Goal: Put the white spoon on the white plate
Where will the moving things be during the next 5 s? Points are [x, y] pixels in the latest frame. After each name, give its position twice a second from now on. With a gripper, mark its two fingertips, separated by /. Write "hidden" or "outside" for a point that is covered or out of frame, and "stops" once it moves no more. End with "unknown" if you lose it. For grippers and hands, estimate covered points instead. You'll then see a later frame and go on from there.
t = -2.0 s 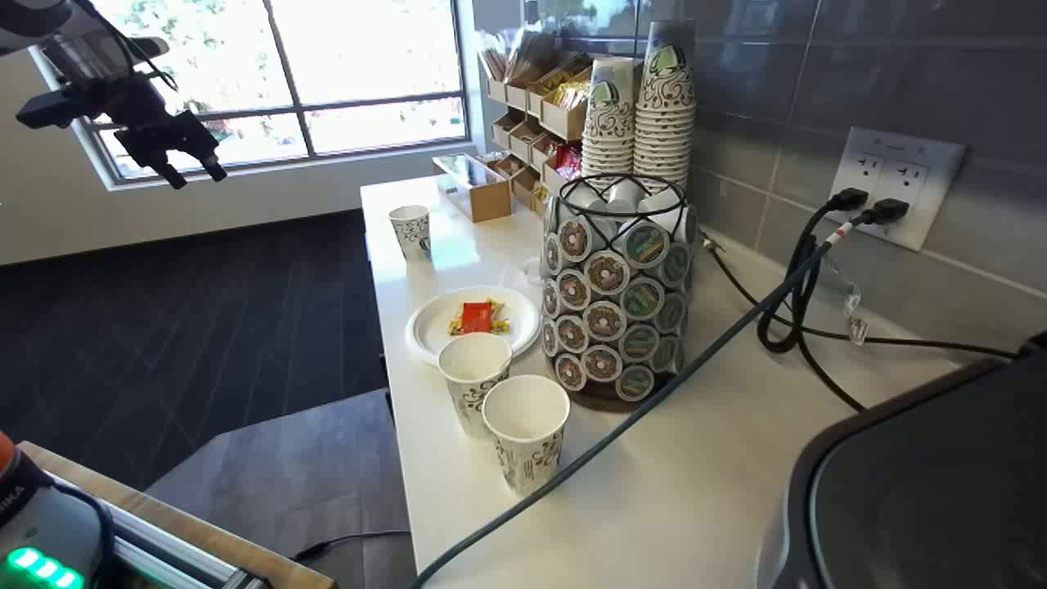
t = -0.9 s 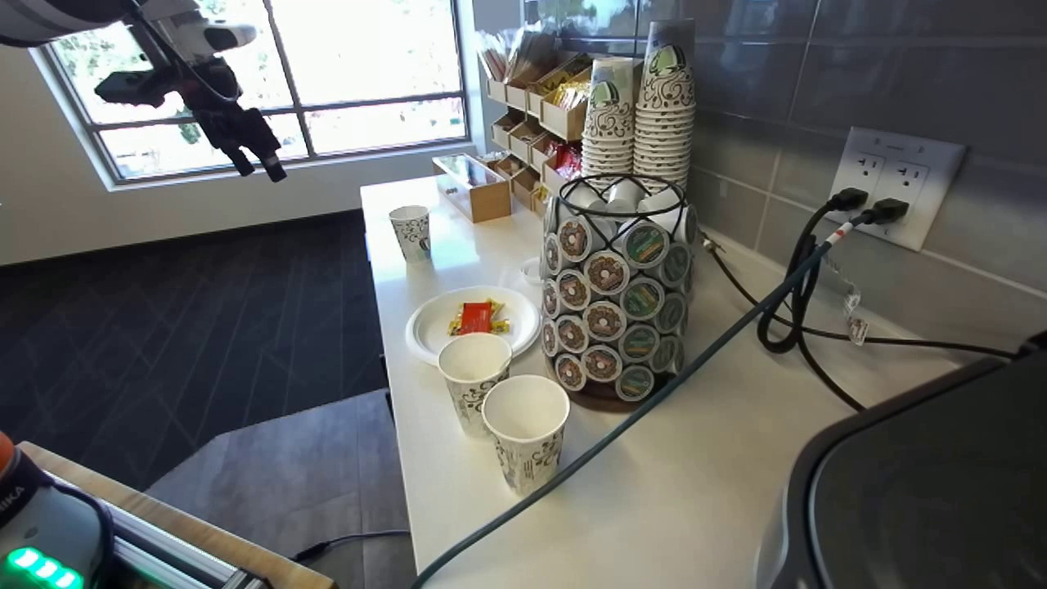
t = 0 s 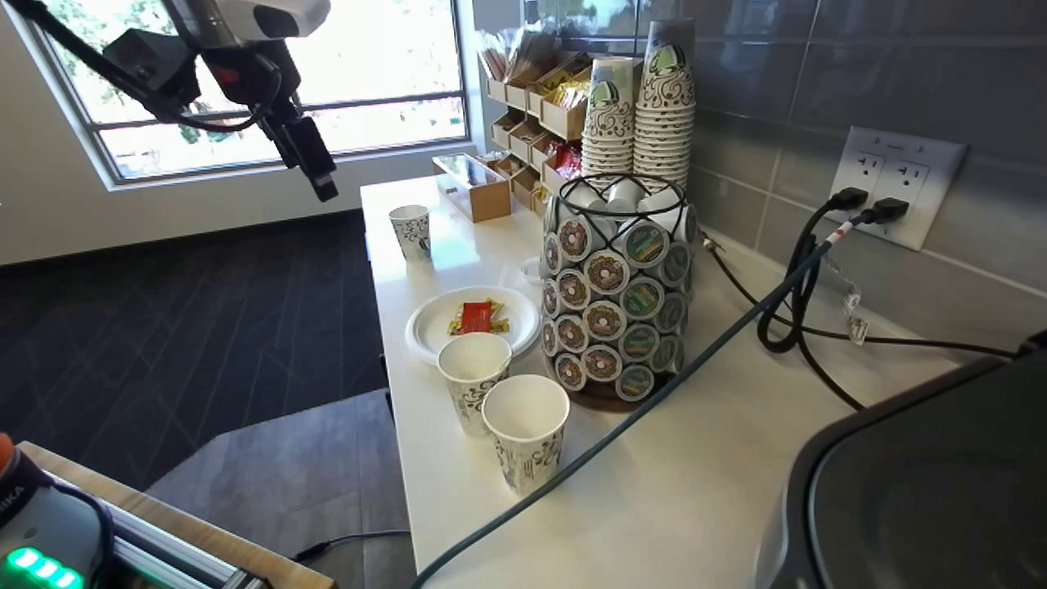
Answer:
gripper: [330, 198]/[298, 169] [361, 258]/[329, 212] [401, 304]/[372, 254] [405, 306]/[375, 256] [445, 319]/[416, 264] [479, 353]/[450, 294] [502, 370]/[472, 310] [516, 376]/[491, 325] [516, 371]/[497, 333] [520, 370]/[502, 336] [499, 377]/[484, 344]

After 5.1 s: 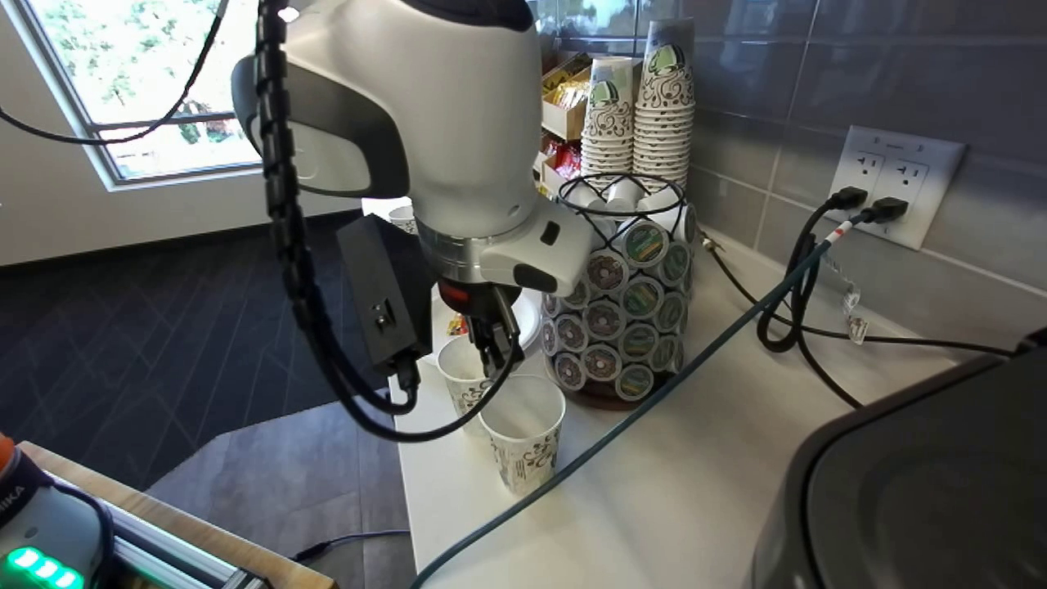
white plastic spoon: [486, 384] [486, 384] [487, 383] [490, 381] [492, 381] [491, 379] [485, 371] [468, 327] [439, 277] [424, 280] [428, 280]
gripper: [493, 373]/[478, 341] [496, 373]/[480, 340] [500, 362]/[487, 339] [508, 362]/[494, 338] [516, 356]/[505, 339] [511, 350]/[509, 347] [504, 346]/[502, 344] [486, 294]/[484, 292] [459, 236]/[457, 233] [439, 252]/[438, 249] [428, 277]/[428, 274]

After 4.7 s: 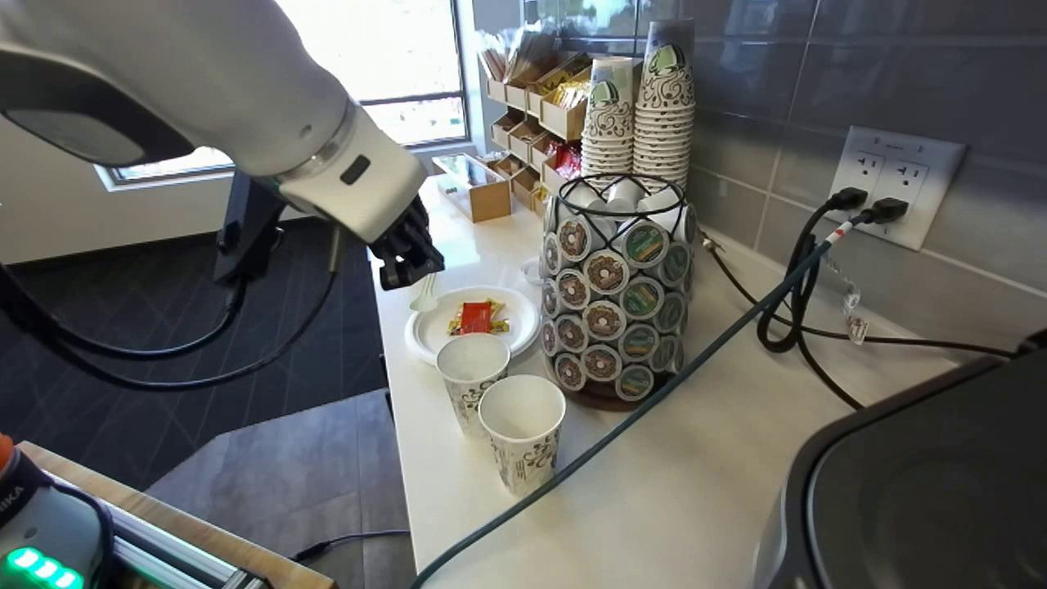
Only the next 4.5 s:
white plastic spoon: [425, 290] [429, 275] [433, 272] [443, 286] [455, 306] [458, 319] stops
gripper: [436, 268]/[436, 265] [434, 267]/[434, 264] [428, 268]/[429, 265] [430, 280]/[431, 277] [436, 303]/[436, 301] [436, 329]/[439, 301] [412, 306]/[408, 251] [406, 253]/[382, 203] [421, 236]/[379, 193] [396, 210]/[336, 164]

